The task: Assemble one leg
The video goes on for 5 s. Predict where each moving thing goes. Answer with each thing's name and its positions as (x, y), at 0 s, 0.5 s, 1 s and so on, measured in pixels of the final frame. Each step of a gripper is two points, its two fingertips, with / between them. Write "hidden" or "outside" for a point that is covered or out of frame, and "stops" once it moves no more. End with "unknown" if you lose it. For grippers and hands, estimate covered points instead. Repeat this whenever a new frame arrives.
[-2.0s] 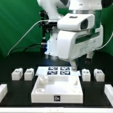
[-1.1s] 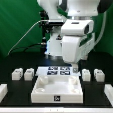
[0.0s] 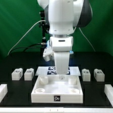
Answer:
white square tabletop: (57, 89) (57, 89) (57, 90) (57, 90) (64, 92) (74, 95) (85, 97) stops
gripper: (62, 79)/(62, 71) (59, 83)/(59, 77) (59, 80)/(59, 80) (59, 80)/(59, 80) (69, 84)/(68, 83) (80, 87)/(80, 86) (82, 87)/(82, 86) (83, 89)/(81, 85) (83, 91)/(81, 83) (82, 91)/(81, 83) (89, 80)/(96, 74)

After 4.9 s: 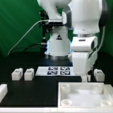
white table leg with tags: (99, 75) (99, 75) (99, 75) (99, 75) (99, 75) (99, 75) (99, 75) (99, 73) (99, 69) (99, 66) (95, 66)
gripper: (87, 82)/(91, 75) (96, 75)/(108, 71) (95, 77)/(112, 74) (95, 72)/(111, 69) (96, 72)/(112, 69) (95, 74)/(110, 72) (95, 76)/(110, 74) (99, 76)/(106, 75) (99, 76)/(106, 75) (96, 68)/(104, 67) (94, 60)/(103, 59)

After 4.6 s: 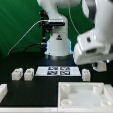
white table leg with tags: (99, 66) (94, 66) (88, 66) (85, 68) (96, 76) (105, 86) (106, 90) (107, 91) (107, 91) (105, 90) (105, 90)
gripper: (97, 66)/(104, 65) (94, 60)/(102, 59) (83, 57)/(92, 55) (79, 61)/(89, 60) (91, 70)/(102, 68) (100, 79)/(111, 77) (100, 84)/(111, 82) (101, 86)/(112, 84) (101, 85)/(112, 84) (95, 87)/outside (95, 87)/outside

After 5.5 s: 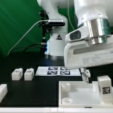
white table leg with tags: (105, 90) (106, 90) (106, 90) (106, 90) (106, 91) (108, 91) (107, 91) (107, 91) (107, 91) (107, 92) (108, 93)
gripper: (92, 84)/outside (93, 84)/outside (97, 86)/outside (100, 85)/(110, 83) (102, 84)/(112, 86) (110, 84)/outside (100, 84)/outside (94, 87)/outside (98, 88)/outside (103, 88)/(112, 90) (107, 88)/(112, 92)

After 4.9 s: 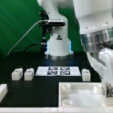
gripper: (107, 88)/(112, 92) (101, 86)/outside (98, 86)/outside (97, 88)/outside (103, 87)/outside (103, 86)/(110, 89) (104, 86)/(109, 90) (99, 85)/outside (95, 90)/outside (102, 90)/outside (103, 88)/(109, 92)

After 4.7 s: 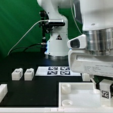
gripper: (101, 89)/(111, 91) (107, 87)/(109, 92) (106, 85)/outside (99, 86)/outside (99, 89)/outside (103, 89)/outside (108, 88)/(110, 93) (109, 87)/(109, 95) (106, 78)/outside (106, 76)/outside (106, 76)/outside

